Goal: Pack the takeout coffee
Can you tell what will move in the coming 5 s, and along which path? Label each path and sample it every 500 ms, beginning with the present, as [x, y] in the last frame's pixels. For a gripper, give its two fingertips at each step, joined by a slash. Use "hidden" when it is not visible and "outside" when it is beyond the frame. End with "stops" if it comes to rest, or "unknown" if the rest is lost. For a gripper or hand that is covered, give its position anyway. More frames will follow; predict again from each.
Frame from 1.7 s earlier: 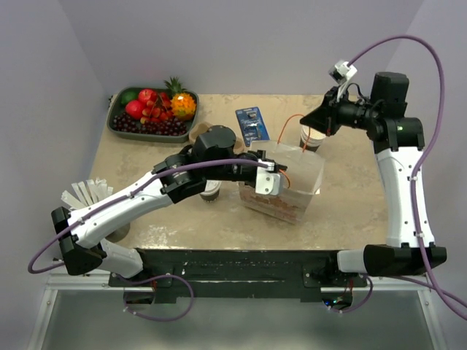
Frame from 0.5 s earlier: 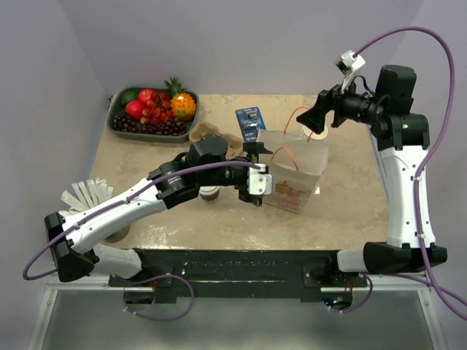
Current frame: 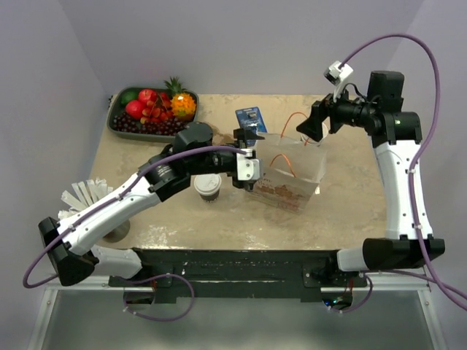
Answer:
paper bag with orange handles: [286, 171] [285, 166] [278, 195] [273, 198] [267, 179] [270, 175] [269, 179] [267, 184] [265, 186] [274, 157] [280, 180]
robot's left gripper: [264, 139]/[265, 172] [291, 157]/[291, 157] [260, 230]/[260, 230] [268, 209]/[268, 209] [281, 151]/[281, 151] [281, 145]/[281, 145] [254, 184]/[252, 216] [259, 168]/[258, 200] [263, 188]/[263, 188] [272, 156]/[272, 156] [270, 158]/[267, 183]
robot's right gripper: [298, 127]/[315, 111] [299, 107]/[299, 107] [283, 181]/[283, 180] [277, 164]/[277, 164] [280, 116]/[280, 116] [286, 107]/[286, 107] [273, 166]/[287, 145] [272, 148]/[287, 125] [276, 156]/[278, 151] [285, 115]/[285, 115] [280, 154]/[289, 133]

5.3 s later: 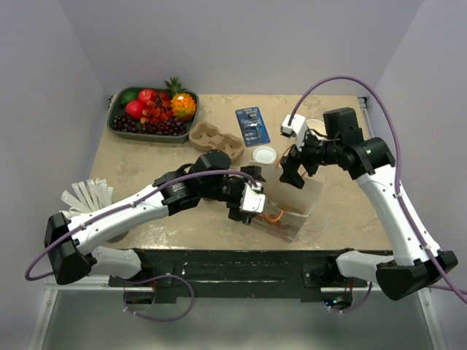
paper bag with orange handles: [283, 201] [279, 198] [284, 186] [293, 176] [284, 176] [271, 181] [271, 181] [269, 182] [270, 187] [278, 190] [283, 186]
brown pulp cup carrier: [276, 211] [273, 209] hidden hidden hidden [268, 193] [268, 193] [269, 183] [269, 178] [275, 190] [281, 195]
robot's left gripper: [265, 182]/[259, 213] [269, 182]/[265, 198] [275, 172]/[275, 172] [283, 162]/[283, 162] [267, 170]/[263, 201] [263, 161]/[261, 194] [268, 173]/[265, 191] [267, 192]/[267, 192] [257, 225]/[257, 225] [276, 192]/[274, 202] [254, 174]/[249, 206]
robot's right gripper: [280, 178]/[292, 154] [279, 163]/[288, 146] [290, 118]/[291, 114] [298, 106]/[307, 93] [300, 113]/[314, 98] [289, 144]/[304, 125] [284, 167]/[293, 153] [287, 153]/[287, 153] [283, 178]/[283, 178] [285, 168]/[285, 168] [288, 164]/[289, 163]

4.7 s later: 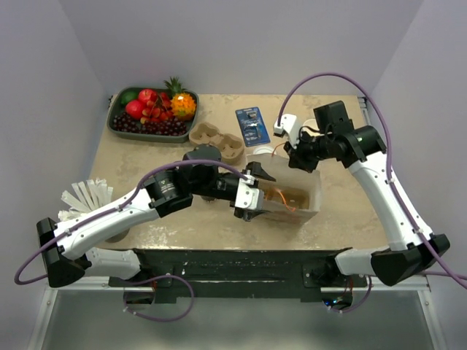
paper bag with orange handles: [282, 188] [283, 185] [277, 181] [271, 177] [267, 175] [268, 175] [269, 175] [269, 175] [270, 174] [286, 167] [289, 168]
black coffee cup with white lid: [208, 186] [208, 186] [208, 186] [208, 186] [208, 186] [208, 187] [208, 187] [208, 187] [205, 175] [206, 143] [235, 120]
brown pulp cup carrier: [281, 196] [281, 194] [276, 190] [271, 186] [268, 183] [268, 183] [269, 182] [269, 182] [270, 182] hidden [284, 179]
robot's left gripper: [275, 181]/[270, 211] [226, 160]/[223, 191] [209, 160]/[201, 184] [211, 164]/[201, 187] [213, 167]/[203, 190] [214, 170]/[207, 191] [213, 173]/[205, 193] [213, 174]/[206, 193] [207, 160]/[204, 183] [193, 128]/[200, 154] [220, 100]/[228, 128]
robot's right gripper: [289, 164]/[290, 164] [286, 163]/[286, 163] [280, 156]/[280, 156] [280, 154]/[280, 154] [283, 154]/[283, 153] [284, 155]/[284, 155] [284, 155]/[284, 155] [284, 155]/[284, 155] [286, 154]/[286, 154] [286, 143]/[292, 134] [297, 130]/[297, 129]

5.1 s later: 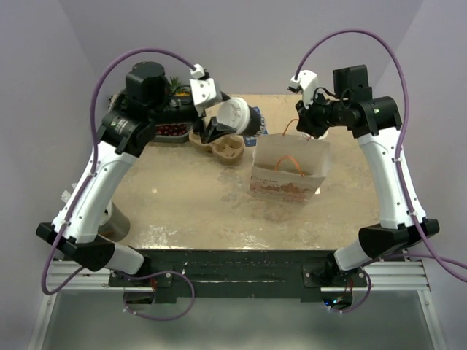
paper bag with orange handles: [289, 168] [291, 174] [293, 182] [298, 188] [298, 187] [292, 186] [297, 190] [297, 189] [294, 187] [284, 179] [280, 176]
black coffee cup with white lid: [240, 117] [285, 134] [297, 160] [301, 175] [301, 177] [301, 179] hidden hidden hidden hidden hidden
brown pulp cup carrier: [284, 179] [285, 175] [291, 187] [293, 194] [293, 194] hidden [290, 198] hidden hidden [284, 186] [282, 183]
robot's left gripper: [231, 100]/[237, 129] [276, 114]/[276, 145] [292, 145]/[287, 176] [300, 164]/[291, 192] [304, 168]/[293, 194] [306, 171]/[294, 195] [306, 180]/[294, 202] [306, 181]/[294, 202] [303, 173]/[293, 196] [299, 157]/[292, 180] [292, 151]/[289, 174]
robot's right gripper: [298, 127]/[298, 127] [302, 132]/[303, 131] [305, 139]/[305, 139] [306, 148]/[306, 148] [304, 148]/[304, 148] [298, 152]/[298, 152] [295, 163]/[295, 163] [288, 163]/[288, 163] [293, 157]/[301, 148] [290, 129]/[306, 117] [311, 113]/[326, 105]

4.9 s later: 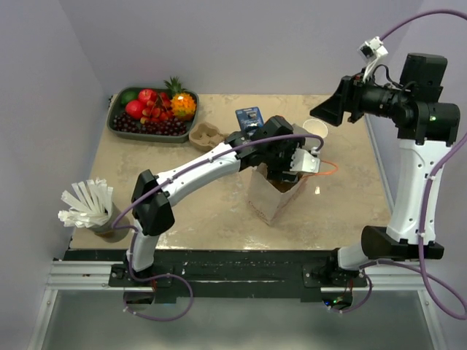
paper bag with orange handles: [280, 176] [281, 178] [280, 178] [277, 186] [273, 195] [273, 194] [275, 193] stops
black coffee cup with white lid: hidden [290, 167] [290, 168] [287, 173] [285, 180] [283, 183] [283, 189] stops
brown pulp cup carrier: [282, 183] [282, 183] [282, 183] [279, 190] [274, 199] [274, 199] [276, 199] stops
robot's left gripper: [292, 153]/[288, 176] [295, 148]/[293, 171] [294, 151]/[292, 174] [292, 153]/[292, 175] [288, 165]/[287, 187] [289, 167]/[288, 189] [286, 175]/[285, 197] [288, 176]/[287, 197] [288, 177]/[288, 198] [288, 173]/[288, 197] [286, 170]/[287, 196]
robot's right gripper: [310, 111]/[324, 103] [311, 133]/[323, 126] [311, 146]/[321, 140] [305, 157]/[306, 156] [302, 169]/[306, 167] [302, 152]/[324, 142] [307, 127]/[330, 115] [312, 112]/[338, 99] [311, 112]/[336, 100] [311, 109]/[337, 97] [312, 107]/[339, 94]

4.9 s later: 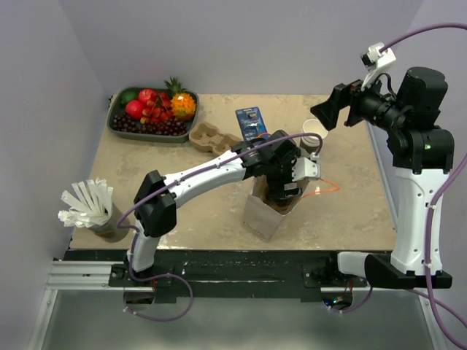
robot's left gripper: [286, 171]/[287, 196] [289, 168]/[289, 195] [293, 158]/[294, 186] [292, 136]/[297, 166] [188, 79]/[210, 105] [37, 71]/[88, 79] outside/[58, 64] [23, 73]/[77, 77] [31, 80]/[82, 85] [36, 81]/[86, 86] [67, 106]/[103, 120]
robot's right gripper: [312, 108]/[339, 95] [312, 107]/[339, 94] [312, 106]/[339, 93] [312, 103]/[339, 91] [295, 99]/[313, 84] [166, 145]/[170, 134] [112, 194]/[119, 183] [107, 195]/[114, 186] [105, 197]/[110, 191] [106, 193]/[106, 193] [128, 165]/[135, 153]

